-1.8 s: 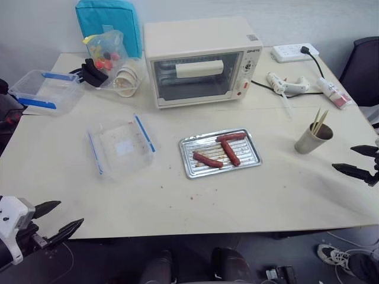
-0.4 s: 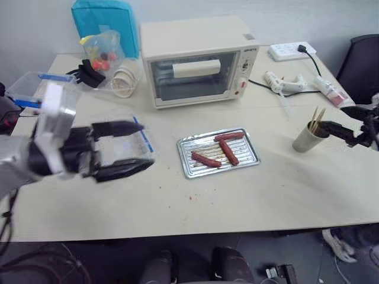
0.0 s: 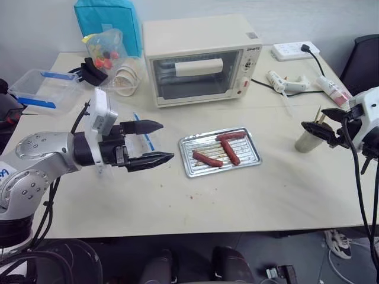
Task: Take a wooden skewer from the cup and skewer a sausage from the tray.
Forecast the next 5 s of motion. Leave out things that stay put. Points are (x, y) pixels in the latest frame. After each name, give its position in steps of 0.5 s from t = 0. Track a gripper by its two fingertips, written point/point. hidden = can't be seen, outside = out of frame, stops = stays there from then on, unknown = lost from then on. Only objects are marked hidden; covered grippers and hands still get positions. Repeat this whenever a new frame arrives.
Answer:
wooden skewer: (316, 128) (316, 128) (315, 127) (314, 126) (315, 126) (307, 118) (272, 112) (237, 105) (215, 110) (206, 116) (207, 115)
left gripper: (163, 126)/(175, 154) (170, 124)/(181, 153) (176, 124)/(186, 154) (179, 123)/(189, 155) (178, 123)/(189, 154) (178, 120)/(190, 149) (180, 114)/(197, 140) (181, 108)/(204, 130) (190, 106)/(213, 128) (198, 109)/(217, 128) (203, 112)/(212, 121)
right gripper: (321, 110)/(301, 123) (315, 113)/(306, 117) (316, 114)/(307, 117) (316, 113)/(307, 116) (314, 111)/(308, 114) (307, 104)/(304, 106) (280, 93)/(277, 95) (253, 83)/(251, 85) (232, 87)/(229, 89) (223, 93)/(221, 95) (224, 93)/(222, 95)

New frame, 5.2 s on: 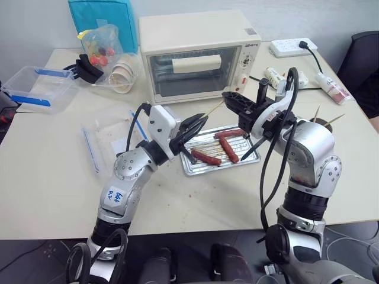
wooden skewer: (207, 114) (183, 131) (158, 147) (143, 156) (142, 155) (143, 152) (144, 151) (145, 150) stops
left gripper: (205, 113)/(208, 117) (176, 131)/(179, 134) (146, 148)/(149, 152) (128, 158)/(130, 162) (128, 157)/(130, 162) (128, 155)/(131, 159) (130, 153)/(132, 158) (131, 152)/(134, 157) (132, 152)/(135, 156) (132, 150)/(134, 155) (133, 149)/(135, 154)
right gripper: (224, 92)/(222, 94) (222, 109)/(218, 117) (219, 126)/(213, 140) (215, 140)/(208, 155) (208, 151)/(205, 162) (207, 152)/(203, 163) (208, 152)/(204, 161) (210, 147)/(203, 165) (209, 146)/(201, 165) (212, 140)/(204, 158) (218, 125)/(212, 141)

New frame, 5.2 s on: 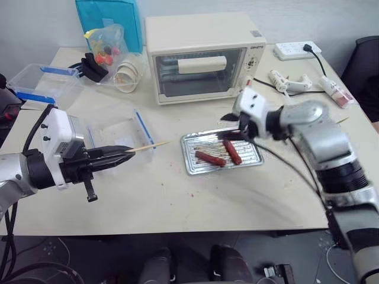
wooden skewer: (147, 147) (149, 147) (152, 147) (154, 147) (153, 146) (153, 145) (154, 147) (163, 152) (181, 161) (187, 161) (185, 160)
red sausage: (232, 151) (230, 151) (229, 151) (228, 151) (228, 151) (227, 150) (228, 152) (230, 154) (229, 157) stops
left gripper: (134, 149)/(136, 153) (136, 148)/(138, 153) (139, 148)/(140, 153) (140, 148)/(142, 153) (140, 147)/(142, 152) (139, 146)/(141, 151) (140, 147)/(142, 152) (148, 152)/(150, 157) (165, 159)/(166, 164) (172, 158)/(173, 164) (170, 157)/(171, 163)
right gripper: (220, 119)/(215, 134) (230, 127)/(226, 142) (235, 137)/(231, 150) (234, 140)/(230, 153) (231, 143)/(226, 155) (229, 145)/(223, 157) (231, 147)/(227, 156) (233, 150)/(231, 157) (232, 152)/(233, 162) (228, 156)/(230, 166) (230, 154)/(231, 164)

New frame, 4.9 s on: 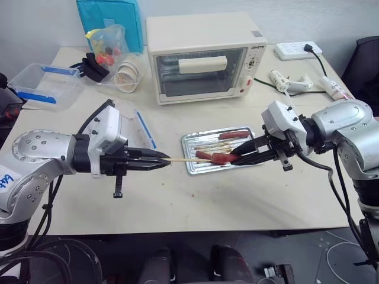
wooden skewer: (185, 160) (186, 160) (187, 159) (186, 159) (185, 159) (186, 157) (186, 156) (181, 157) (186, 158) (190, 159) (197, 153)
red sausage: (228, 158) (228, 162) (227, 164) (230, 163) (229, 162) (227, 164) (227, 165) (227, 165) (227, 166) (226, 166) (224, 157)
left gripper: (171, 157)/(171, 163) (169, 157)/(170, 162) (170, 156)/(171, 161) (170, 156)/(170, 161) (169, 156)/(169, 161) (170, 154)/(170, 159) (170, 153)/(170, 158) (166, 154)/(166, 159) (171, 153)/(171, 159) (176, 153)/(176, 158) (184, 148)/(184, 153)
right gripper: (230, 153)/(231, 163) (230, 158)/(231, 168) (228, 158)/(229, 169) (227, 157)/(227, 167) (227, 156)/(227, 167) (225, 158)/(225, 168) (224, 159)/(224, 170) (225, 160)/(224, 169) (224, 160)/(223, 169) (223, 160)/(222, 169) (219, 151)/(218, 160)

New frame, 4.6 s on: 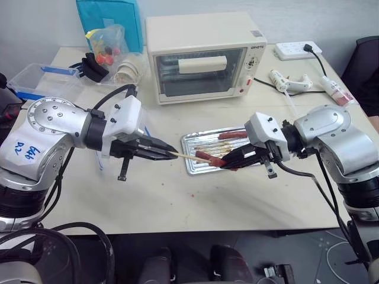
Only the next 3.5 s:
wooden skewer: (192, 158) (199, 152) (205, 146) (178, 141) (145, 136) (111, 131) (121, 136) (128, 141)
red sausage: (224, 164) (224, 155) (224, 146) (192, 138) (154, 128) (115, 119) (125, 126) (132, 128)
left gripper: (179, 153)/(178, 157) (185, 147)/(185, 152) (191, 142)/(192, 146) (167, 141)/(168, 145) (137, 140)/(140, 142) (107, 138)/(111, 139) (93, 138)/(111, 146) (62, 153)/(86, 169)
right gripper: (221, 159)/(220, 167) (218, 149)/(218, 159) (215, 140)/(216, 150) (212, 128)/(212, 144) (217, 117)/(215, 133) (221, 106)/(218, 122) (244, 115)/(240, 131) (282, 138)/(278, 153)

